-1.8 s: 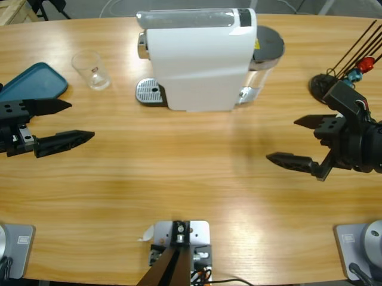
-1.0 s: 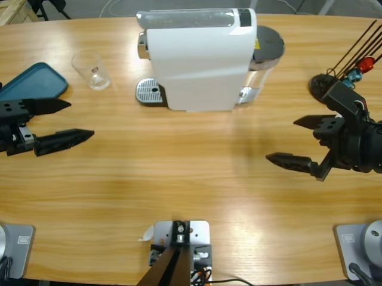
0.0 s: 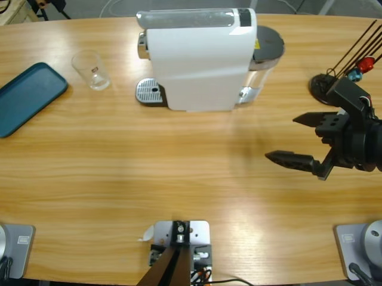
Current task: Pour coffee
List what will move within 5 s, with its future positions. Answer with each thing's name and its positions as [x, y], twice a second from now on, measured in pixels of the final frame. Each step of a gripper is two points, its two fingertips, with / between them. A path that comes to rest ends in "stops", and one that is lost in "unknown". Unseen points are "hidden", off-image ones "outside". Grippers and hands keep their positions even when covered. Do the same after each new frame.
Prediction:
silver coffee machine lid: [186, 18] [186, 18] [186, 18] [186, 18] [187, 18] [209, 11] [229, 6] stops
robot's left gripper: outside [106, 20]/outside [117, 26]/outside [121, 10]/[121, 10] [125, 15]/[125, 15] outside outside outside outside/[4, 34] outside/[24, 80] [2, 80]/[35, 101]
robot's right gripper: [279, 157]/[306, 122] [282, 156]/[308, 120] [283, 155]/[310, 119] [283, 155]/[310, 119] [283, 155]/[310, 119] [283, 155]/[310, 119] [283, 155]/[310, 119] [283, 156]/[309, 120] [323, 108]/[360, 79] outside [377, 65]/outside

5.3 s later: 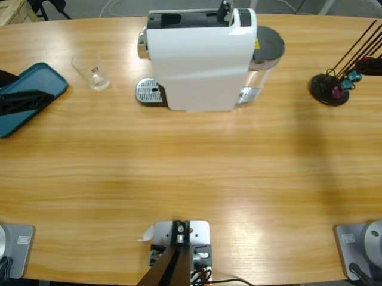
robot's right gripper: [367, 67]/outside [363, 65]/outside [363, 65]/outside [375, 69]/[375, 69] [376, 69]/[376, 69] outside outside [368, 56]/outside [366, 59]/outside [362, 67]/[376, 69] [368, 69]/[368, 69]

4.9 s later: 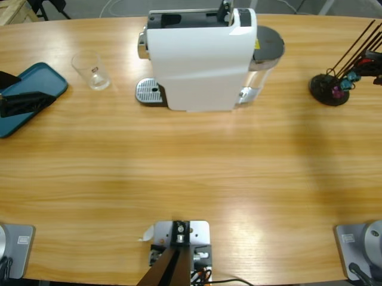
red coffee capsule: [365, 64] [368, 61] hidden [374, 1] [226, 5] [147, 17] [155, 14] [162, 11] [170, 8] [168, 8] [167, 9]
robot's right gripper: [368, 69]/[368, 69] [373, 66]/[373, 66] outside outside outside [160, 13]/[160, 13] [162, 9]/[162, 9] [170, 11]/[170, 11] [178, 4]/[178, 4] [177, 6]/[177, 6] [173, 7]/[173, 7]

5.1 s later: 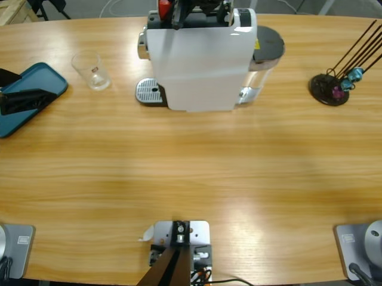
silver coffee machine lid: [229, 6] [229, 6] [229, 6] [229, 6] [229, 6] [227, 5] [221, 4] [205, 4] [190, 11] [185, 16] [185, 17]
robot's left gripper: [5, 78]/[39, 99] [5, 78]/[39, 99] [6, 78]/[39, 99] [6, 78]/[39, 99] [6, 78]/[39, 99] [6, 78]/[39, 99] [6, 78]/[40, 99] [7, 79]/[41, 99] [7, 79]/[43, 101] [8, 79]/[43, 101] [11, 80]/[47, 102]
robot's right gripper: [174, 7]/[174, 7] [177, 25]/outside [167, 23]/outside outside outside outside outside outside outside [160, 11]/[160, 11] [154, 21]/outside

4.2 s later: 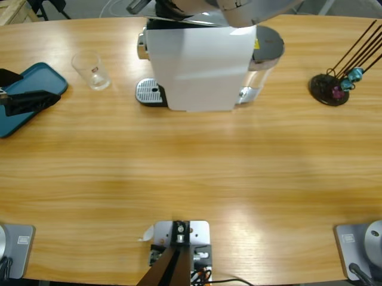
clear glass cup: [91, 70] [91, 70] [91, 70] [91, 70] [91, 70] [91, 70] [91, 70] [96, 70] [110, 63] [123, 62] [135, 73]
robot's left gripper: [7, 79]/[43, 101] [8, 79]/[44, 101] [6, 73]/[43, 92] [35, 49]/[72, 55] [55, 48]/[90, 52] [70, 62]/[102, 65] [91, 68]/[91, 68] [95, 72]/[95, 72] [95, 60]/[95, 60] [122, 66]/[122, 66] [136, 78]/[136, 78]
robot's right gripper: [160, 1]/[160, 1] [156, 18]/[156, 18] outside [332, 82]/[379, 42] [340, 120]/[381, 83] [335, 124]/[377, 89] [335, 127]/[375, 94] [335, 127]/[375, 94] [341, 125]/[381, 92] stops

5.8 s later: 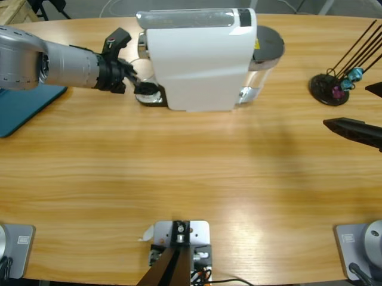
robot's left gripper: [130, 72]/[152, 90] [119, 68]/[143, 87] [37, 75]/[60, 102] outside/[18, 122] outside/[20, 113] stops
robot's right gripper: [341, 125]/[381, 91] [341, 124]/[381, 91] [340, 89]/[340, 89] outside outside outside outside [247, 3]/[247, 3] [250, 4]/[250, 4] [243, 7]/[243, 7] outside

